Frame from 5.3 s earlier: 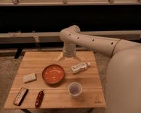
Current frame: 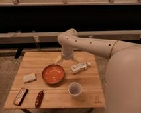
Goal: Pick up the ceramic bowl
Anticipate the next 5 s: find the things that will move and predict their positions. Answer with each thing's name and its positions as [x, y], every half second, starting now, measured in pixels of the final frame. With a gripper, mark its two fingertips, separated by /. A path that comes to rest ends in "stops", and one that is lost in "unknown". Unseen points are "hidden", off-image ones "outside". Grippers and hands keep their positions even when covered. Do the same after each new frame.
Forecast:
robot's right gripper: [75, 64]/[56, 66] [75, 64]/[56, 66] [75, 65]/[56, 66] [75, 65]/[56, 67] [75, 66]/[56, 67] [75, 67]/[56, 68] [75, 67]/[56, 68] [75, 68]/[56, 69] [75, 69]/[56, 70] [74, 69]/[55, 70] [74, 70]/[55, 71]

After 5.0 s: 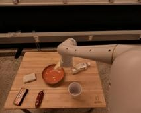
robot's right gripper: [74, 70]/[55, 71] [73, 71]/[55, 72] [73, 72]/[54, 73] [73, 74]/[54, 74] [73, 75]/[55, 75] [73, 77]/[55, 76] [74, 78]/[55, 77] [74, 79]/[55, 78] [74, 80]/[55, 79] [74, 81]/[55, 80] [73, 80]/[55, 80]

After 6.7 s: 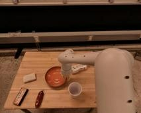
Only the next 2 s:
orange ceramic bowl: [56, 77] [55, 77] [55, 76] [55, 74] [55, 72]
robot's right gripper: [68, 80]/[62, 80] [65, 79]/[64, 79] [65, 76]/[63, 76] [65, 73]/[63, 73] [65, 68]/[63, 69]

